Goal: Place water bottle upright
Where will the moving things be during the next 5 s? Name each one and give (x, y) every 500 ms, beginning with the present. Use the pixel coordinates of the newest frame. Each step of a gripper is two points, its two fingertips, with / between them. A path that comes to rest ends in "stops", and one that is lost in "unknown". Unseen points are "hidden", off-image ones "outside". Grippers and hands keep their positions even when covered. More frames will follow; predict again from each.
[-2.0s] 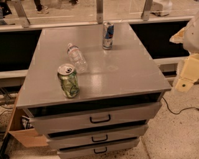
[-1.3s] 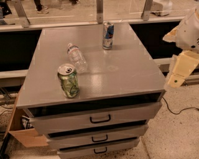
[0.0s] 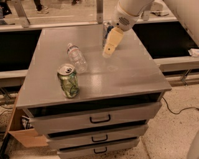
clear plastic water bottle: (77, 58) (77, 58) (77, 58) (77, 58) (77, 58) (77, 58) (77, 58) (81, 56) (86, 51) (90, 47) (94, 43)
robot gripper with yellow fingers: (106, 57)/(113, 20) (91, 55)/(101, 20) (72, 50)/(87, 20) (63, 48)/(85, 26) (58, 49)/(88, 36) (61, 52)/(88, 40) (63, 56)/(88, 43) (71, 55)/(84, 48) (74, 49)/(86, 42) (77, 43)/(88, 36) (80, 38)/(90, 30)

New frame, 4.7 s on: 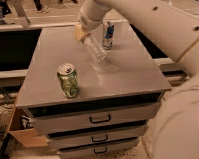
clear plastic water bottle: (92, 45) (95, 43) (99, 40) (115, 39) (121, 39) (127, 34) (133, 31) (136, 31) (134, 38) (133, 41) (133, 43)
robot gripper with yellow fingers: (78, 40)/(89, 34) (81, 37)/(91, 28) (85, 33)/(93, 23) (102, 33)/(113, 20) (108, 33)/(119, 20) (115, 29)/(127, 16) (123, 25)/(135, 13) (128, 25)/(139, 14) (127, 31)/(138, 21) (127, 34)/(138, 24) (127, 35)/(138, 26)

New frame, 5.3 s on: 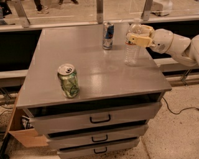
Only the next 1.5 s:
robot gripper with yellow fingers: (127, 37)/(139, 27) (128, 42)/(140, 30) (134, 53)/(141, 28) (140, 50)/(147, 21)

